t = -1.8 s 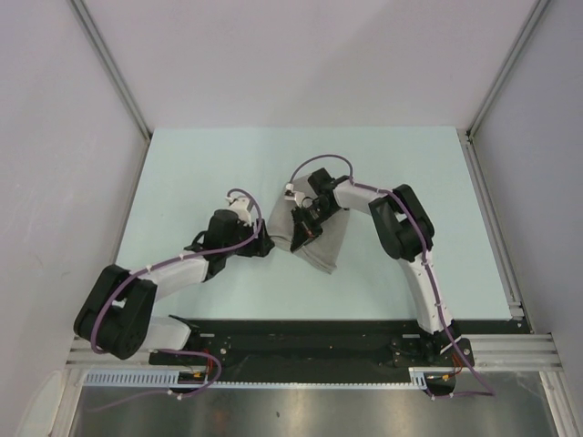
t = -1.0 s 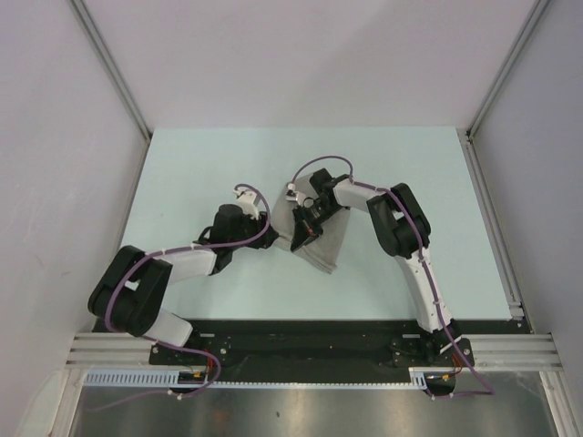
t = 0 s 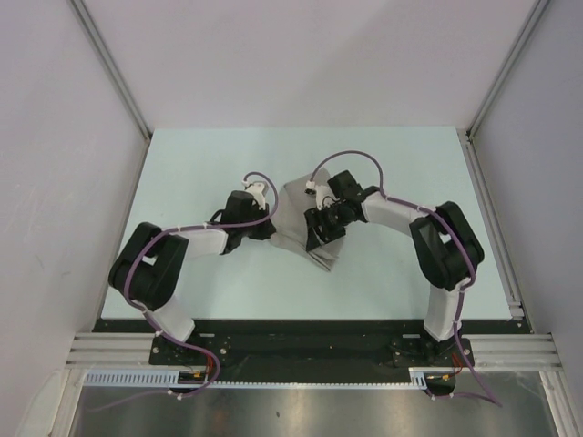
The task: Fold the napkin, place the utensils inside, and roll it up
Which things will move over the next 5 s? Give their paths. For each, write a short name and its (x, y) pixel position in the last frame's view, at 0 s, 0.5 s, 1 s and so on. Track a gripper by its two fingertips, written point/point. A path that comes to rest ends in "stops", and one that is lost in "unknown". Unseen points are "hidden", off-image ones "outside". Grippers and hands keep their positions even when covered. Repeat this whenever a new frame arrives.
grey cloth napkin: (310, 219) (313, 219) (313, 222) (313, 225) (313, 227) (313, 227) (312, 226) (312, 226) (313, 224) (313, 225) (309, 234)
robot's left gripper: (274, 229)/(274, 229) (274, 228)/(274, 228) (268, 227)/(277, 227) (256, 229)/(275, 229) (260, 232)/(277, 233) (268, 229)/(277, 229) (274, 229)/(274, 229) (273, 231)/(273, 231) (274, 231)/(274, 231) (275, 231)/(275, 231) (255, 222)/(272, 219)
robot's right gripper: (307, 250)/(318, 244) (301, 260)/(313, 248) (306, 259)/(306, 259) (305, 265)/(305, 265) (306, 264)/(306, 264) (307, 263)/(307, 263) (310, 251)/(316, 250) (294, 238)/(306, 226) (287, 253)/(295, 240) (294, 249)/(299, 242) (295, 250)/(297, 248)

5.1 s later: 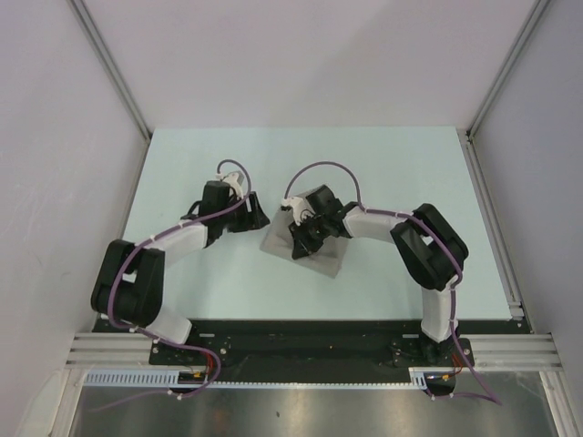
robot's left gripper: (251, 223)/(269, 221) (255, 236)/(271, 235) (267, 241)/(270, 241) (270, 243)/(270, 243) (270, 243)/(270, 243) (270, 243)/(270, 243) (260, 238)/(274, 235) (249, 239)/(267, 236) (252, 243)/(268, 241) (258, 247)/(273, 244) (266, 243)/(277, 241)
robot's right gripper: (293, 257)/(295, 256) (292, 264)/(293, 264) (293, 262)/(294, 262) (295, 249)/(299, 249) (284, 272)/(293, 259) (289, 267)/(297, 254) (293, 255)/(293, 254) (292, 262)/(293, 261) stops

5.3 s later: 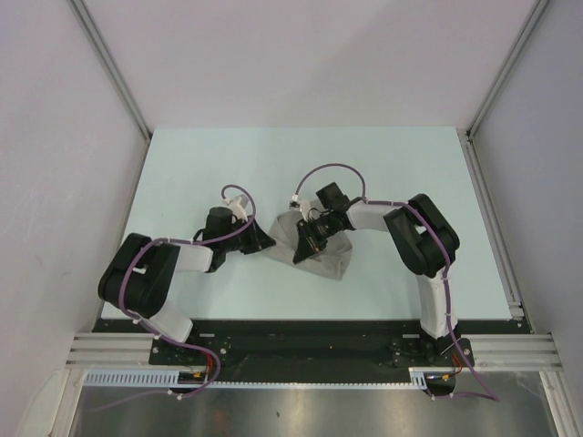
robot's left gripper: (272, 242)/(274, 241) (275, 241)/(275, 241) (276, 241)/(276, 241) (275, 241)/(278, 240) (263, 234)/(277, 231) (269, 234)/(279, 232) (276, 234)/(276, 234) (278, 234)/(278, 234) (277, 233)/(277, 233) (273, 232)/(279, 230) (265, 227)/(276, 223)
robot's right gripper: (295, 261)/(296, 261) (293, 258)/(300, 248) (291, 259)/(299, 246) (292, 256)/(294, 253) (294, 254)/(295, 253) (296, 253)/(296, 253) (296, 252)/(297, 253) (297, 245)/(309, 237) (291, 261)/(303, 244) (295, 251)/(298, 247) (294, 251)/(297, 249)

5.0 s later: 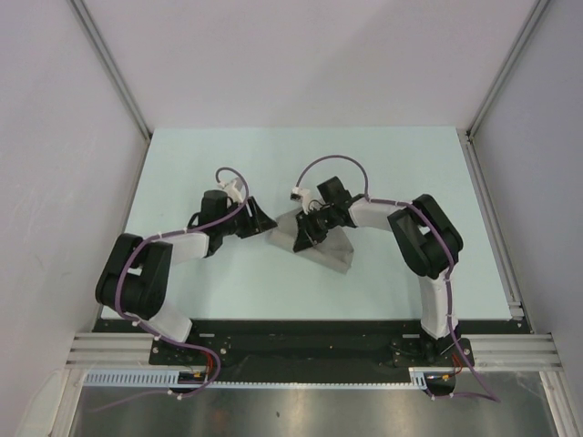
robot's left gripper: (265, 227)/(276, 223) (270, 229)/(278, 227) (276, 232)/(276, 232) (276, 231)/(276, 231) (276, 231)/(276, 231) (277, 228)/(277, 228) (266, 225)/(278, 220) (256, 225)/(269, 222) (264, 233)/(271, 231) (268, 237)/(268, 237) (272, 234)/(272, 234)
robot's right gripper: (294, 251)/(297, 249) (294, 251)/(296, 250) (293, 251)/(296, 249) (299, 247)/(310, 238) (294, 253)/(305, 239) (299, 252)/(309, 241) (302, 249)/(305, 245) (295, 258)/(297, 256) (295, 257)/(297, 256) (293, 256)/(299, 253) (288, 252)/(299, 239)

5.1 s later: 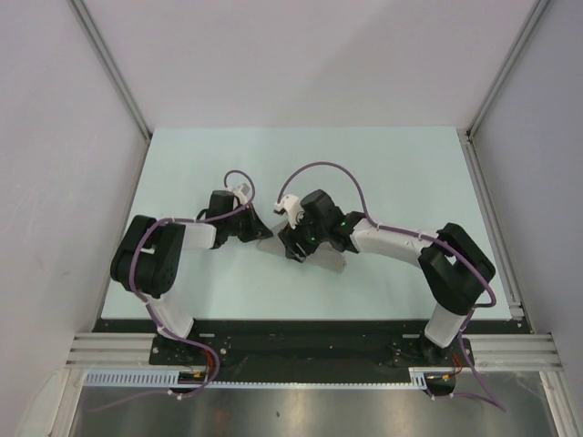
robot's left gripper: (272, 234)/(272, 234) (272, 233)/(272, 233) (263, 220)/(268, 218) (252, 226)/(262, 223) (254, 235)/(263, 232) (264, 239)/(269, 237) (269, 237)/(269, 237) (270, 235)/(270, 235) (271, 233)/(271, 233) (261, 219)/(272, 215) (255, 229)/(267, 225)
robot's right gripper: (288, 254)/(298, 240) (291, 261)/(300, 246) (293, 255)/(302, 242) (293, 254)/(296, 250) (289, 260)/(292, 257) (290, 259)/(292, 257) (292, 249)/(301, 241) (283, 255)/(293, 239) (286, 259)/(296, 244) (289, 256)/(296, 244) (287, 256)/(290, 252)

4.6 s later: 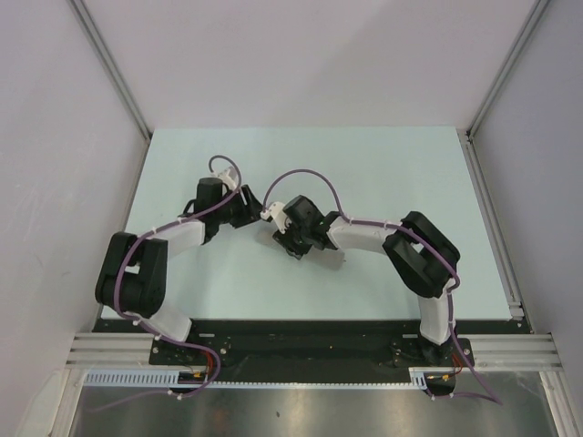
robot's left gripper: (258, 218)/(270, 213) (255, 231)/(267, 227) (259, 234)/(267, 232) (266, 236)/(266, 236) (269, 232)/(269, 232) (270, 229)/(270, 229) (270, 223)/(273, 221) (259, 214)/(272, 208) (266, 221)/(277, 218) (276, 221)/(276, 221) (279, 216)/(279, 216)
robot's right gripper: (290, 253)/(295, 245) (286, 258)/(289, 254) (287, 258)/(289, 256) (286, 251)/(293, 247) (276, 260)/(286, 243) (285, 258)/(294, 242) (288, 253)/(297, 239) (289, 246)/(298, 236) (291, 240)/(297, 236) (291, 238)/(301, 233) (287, 234)/(301, 219)

